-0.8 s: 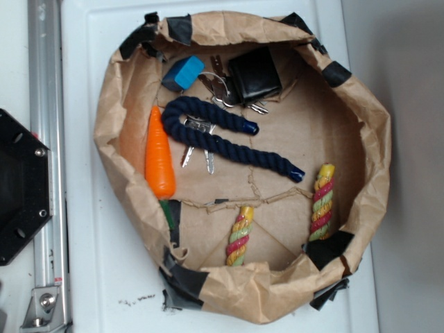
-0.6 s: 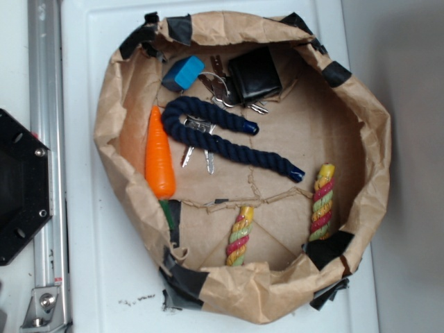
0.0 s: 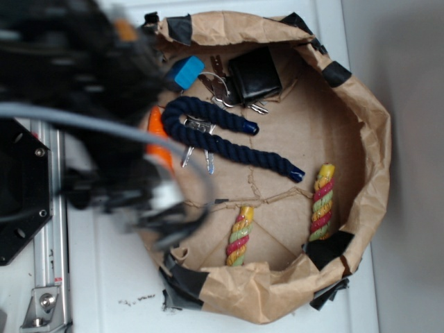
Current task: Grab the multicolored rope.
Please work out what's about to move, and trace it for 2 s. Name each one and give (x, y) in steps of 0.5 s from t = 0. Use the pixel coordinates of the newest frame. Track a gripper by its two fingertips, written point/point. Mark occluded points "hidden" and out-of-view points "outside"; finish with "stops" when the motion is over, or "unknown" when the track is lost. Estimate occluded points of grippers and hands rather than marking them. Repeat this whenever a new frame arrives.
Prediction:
black robot gripper: (119, 173)/(165, 157) (247, 169)/(291, 150) (260, 180)/(304, 163) (274, 191)/(316, 176) (287, 203)/(329, 189)

